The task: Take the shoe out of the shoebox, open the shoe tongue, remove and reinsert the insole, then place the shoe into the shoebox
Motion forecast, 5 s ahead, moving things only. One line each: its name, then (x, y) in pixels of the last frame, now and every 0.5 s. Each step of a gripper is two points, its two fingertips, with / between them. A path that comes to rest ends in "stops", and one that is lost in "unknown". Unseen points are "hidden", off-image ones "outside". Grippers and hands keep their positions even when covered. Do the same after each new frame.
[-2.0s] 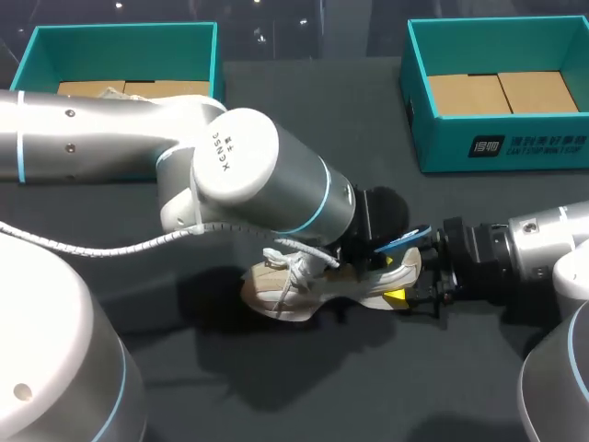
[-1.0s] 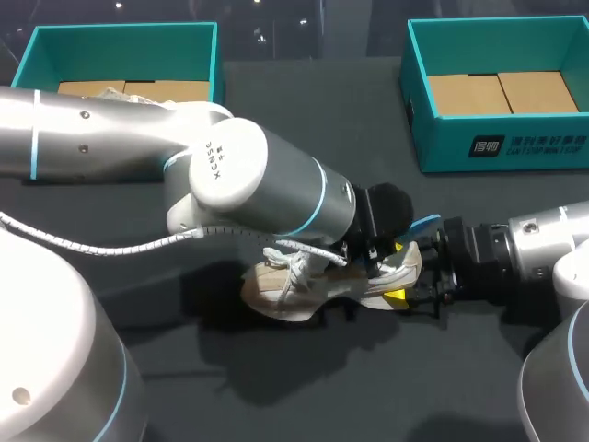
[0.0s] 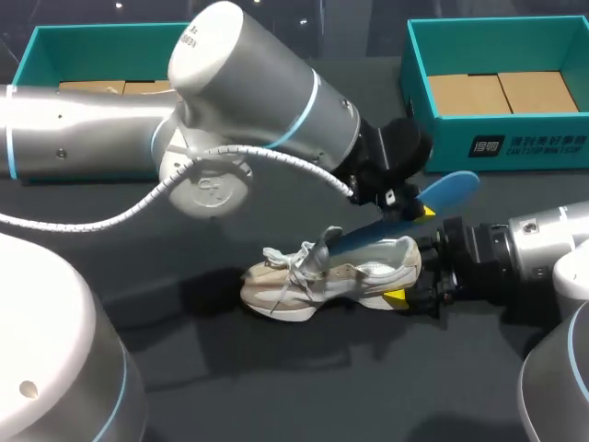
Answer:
blue and black insole: (399, 216) (397, 184) (387, 166) (374, 158) (352, 166) (330, 173) (312, 181) (307, 195) (303, 206) stops
robot's left gripper: (427, 215)/(428, 217) (441, 155)/(442, 156) (423, 144)/(424, 145) (395, 132)/(395, 133) (375, 132)/(376, 132) (343, 143)/(343, 144) (326, 152)/(326, 153) (323, 175)/(323, 176) (319, 180)/(320, 181) stops
robot's right gripper: (385, 297)/(384, 261) (385, 297)/(384, 261) (385, 297)/(384, 261) (385, 297)/(384, 261) (385, 297)/(384, 261) (385, 297)/(384, 261) (385, 297)/(384, 261) (385, 297)/(384, 261) (385, 297)/(384, 261) (395, 301)/(393, 263) (419, 291)/(416, 258)

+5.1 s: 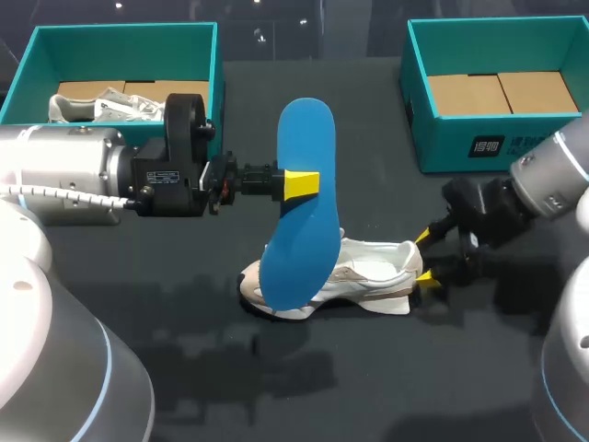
white and beige sneaker: (332, 278) (332, 278) (332, 278) (332, 278) (332, 278) (332, 278) (332, 278) (332, 278) (332, 275) (334, 266) (331, 260)
robot's right gripper: (419, 284)/(418, 251) (418, 289)/(424, 252) (422, 288)/(433, 251) (410, 285)/(419, 244) (390, 261)/(395, 218) (373, 262)/(376, 223) (362, 269)/(364, 234) (356, 267)/(357, 246) (355, 259)/(355, 257) (360, 249)/(361, 248) (355, 246)/(356, 245)

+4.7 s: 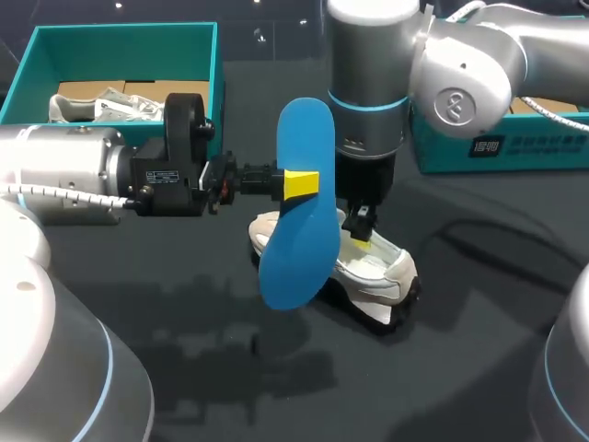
white and beige sneaker: (335, 262) (328, 258) (322, 257) (319, 262) (316, 267) stops
blue and black insole: (302, 206) (302, 206) (302, 206) (302, 206) (302, 206) (302, 206) (302, 206) (302, 206) (302, 206) (301, 206) (295, 180)
robot's left gripper: (318, 180)/(318, 181) (318, 180)/(318, 181) (318, 180)/(318, 181) (318, 180)/(318, 181) (318, 180)/(318, 181) (318, 180)/(318, 181) (318, 180)/(318, 181) (318, 180)/(318, 181) (318, 180)/(318, 181) (318, 180)/(318, 181) (313, 168)/(313, 171)
robot's right gripper: (362, 248)/(363, 247) (344, 252)/(346, 250) (345, 255)/(347, 254) (340, 264)/(342, 263) (333, 270)/(335, 269) (332, 275)/(335, 274) (320, 272)/(338, 271) (318, 245)/(365, 249) (323, 218)/(367, 230) (350, 197)/(387, 216) (349, 159)/(382, 191)

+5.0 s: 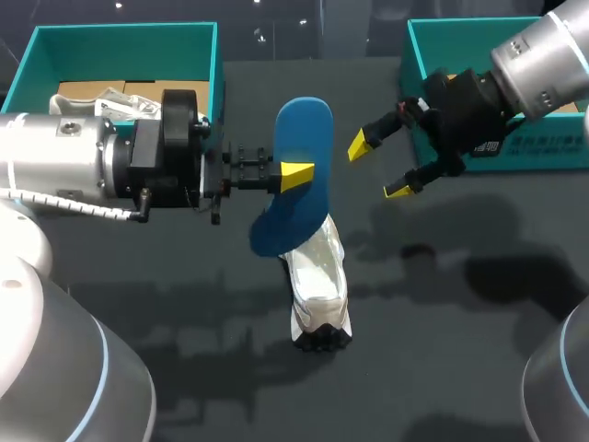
blue and black insole: (295, 180) (294, 166) (296, 167) (297, 168) (294, 162) (302, 156) (307, 153) (318, 150) (322, 151) (324, 154) (327, 158)
robot's left gripper: (313, 168)/(313, 171) (312, 167)/(312, 170) (307, 173)/(307, 176) (313, 177)/(313, 180) (308, 180)/(308, 182) (320, 174)/(320, 176) (326, 171)/(325, 173) (337, 169)/(337, 171) (341, 169)/(341, 171) (344, 175)/(344, 177) (349, 183)/(348, 184)
robot's right gripper: (349, 159)/(382, 191) (356, 149)/(384, 186) (361, 109)/(381, 155) (365, 103)/(377, 152) (356, 97)/(367, 148) (339, 118)/(346, 165) (332, 123)/(340, 165) (321, 125)/(326, 162) (317, 139)/(320, 157) (317, 145)/(318, 153) (316, 149)/(317, 154)

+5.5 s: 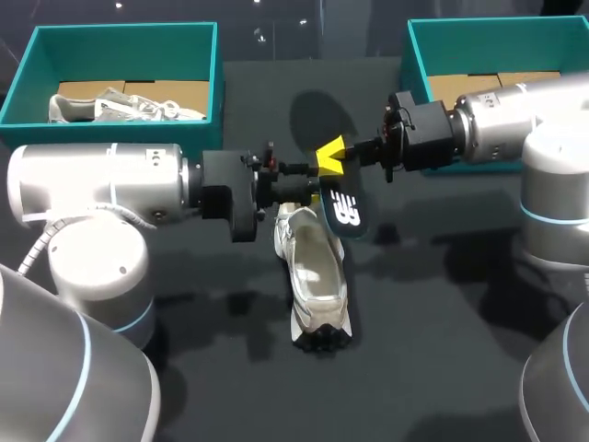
blue and black insole: (330, 162) (331, 180) (329, 189) (329, 194) (329, 199) stops
robot's left gripper: (341, 172)/(337, 188) (299, 151)/(284, 191) (280, 143)/(260, 184) (276, 117)/(238, 151) (288, 85)/(242, 119) (320, 99)/(261, 115) (355, 99)/(292, 107) (368, 96)/(305, 101) (333, 106)/(271, 120) (312, 107)/(254, 134) (304, 102)/(249, 133)
robot's right gripper: (318, 156)/(318, 158) (317, 175)/(317, 177) (316, 183)/(316, 185) (314, 195)/(314, 197) stops

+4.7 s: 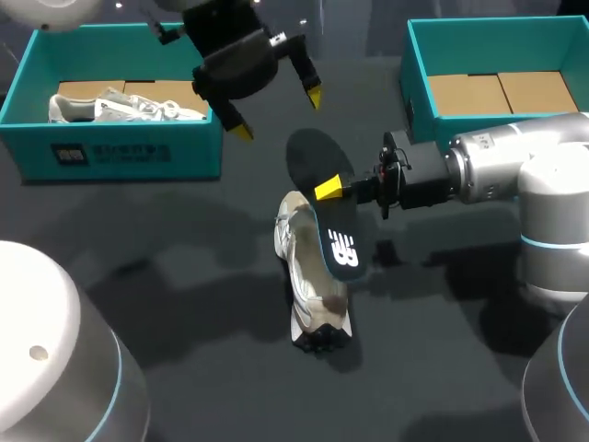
blue and black insole: (329, 202) (329, 202) (329, 202) (328, 198) (327, 192) (318, 190) (313, 189) (308, 188) (304, 187) (301, 187) (288, 193)
robot's left gripper: (311, 106)/(254, 135) (294, 104)/(241, 136) (285, 105)/(237, 142) (267, 117)/(226, 155) (263, 119)/(235, 163) (270, 128)/(252, 174) (285, 147)/(278, 176) (295, 154)/(292, 173) (305, 159)/(304, 168) (307, 162)/(307, 164) (293, 165)/(292, 167)
robot's right gripper: (315, 195)/(315, 197) (315, 195)/(315, 197) (315, 195)/(315, 197) (314, 190)/(315, 192) (313, 184)/(313, 186) (305, 180)/(305, 183) (297, 175)/(297, 177) (292, 178)/(292, 180) (289, 177)/(289, 179) (294, 173)/(293, 181) (333, 175)/(328, 204)

